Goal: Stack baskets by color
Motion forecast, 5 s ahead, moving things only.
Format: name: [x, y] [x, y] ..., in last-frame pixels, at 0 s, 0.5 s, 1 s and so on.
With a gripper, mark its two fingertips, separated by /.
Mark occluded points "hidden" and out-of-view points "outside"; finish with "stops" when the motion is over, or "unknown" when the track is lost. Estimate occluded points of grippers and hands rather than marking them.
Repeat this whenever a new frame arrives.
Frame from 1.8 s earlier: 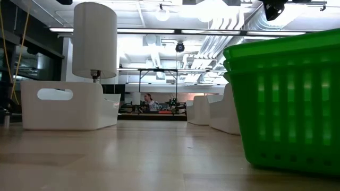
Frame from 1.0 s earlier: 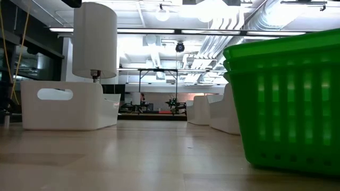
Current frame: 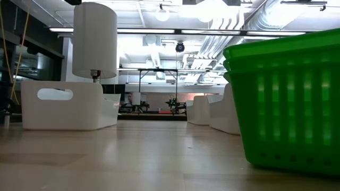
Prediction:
pink plastic basket: hidden hidden hidden [255, 14] [181, 21] [180, 19] [177, 21] [49, 28] hidden hidden hidden

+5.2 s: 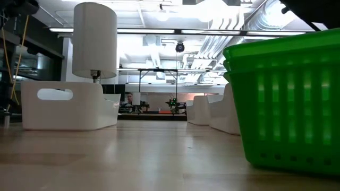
pink plastic basket: hidden hidden [11, 51] [76, 38] [181, 35] [186, 35] [182, 36] [173, 34] [145, 33] [123, 34] hidden
robot's left gripper: outside outside outside outside outside outside [134, 20]/[119, 20] [134, 24]/[124, 23] [123, 26]/[123, 26] [79, 16]/[79, 16] outside
robot's right gripper: outside outside outside [84, 14]/[84, 14] [187, 27]/[187, 27] [191, 18]/[191, 18] [186, 15]/[186, 15] [184, 10]/[184, 10] outside outside [237, 11]/[233, 9]

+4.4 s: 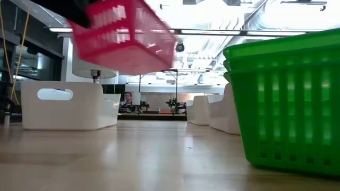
robot's left gripper: [96, 28]/[96, 28] outside outside outside outside outside outside outside outside outside outside
robot's right gripper: outside [240, 5]/[234, 3] [232, 19]/[230, 19] [226, 12]/[223, 14] [226, 12]/[223, 13] [222, 10]/[220, 12] [222, 8]/[219, 11] [224, 9]/[220, 12] [250, 11]/[243, 13] [265, 48]/[259, 50] [232, 18]/[232, 29]

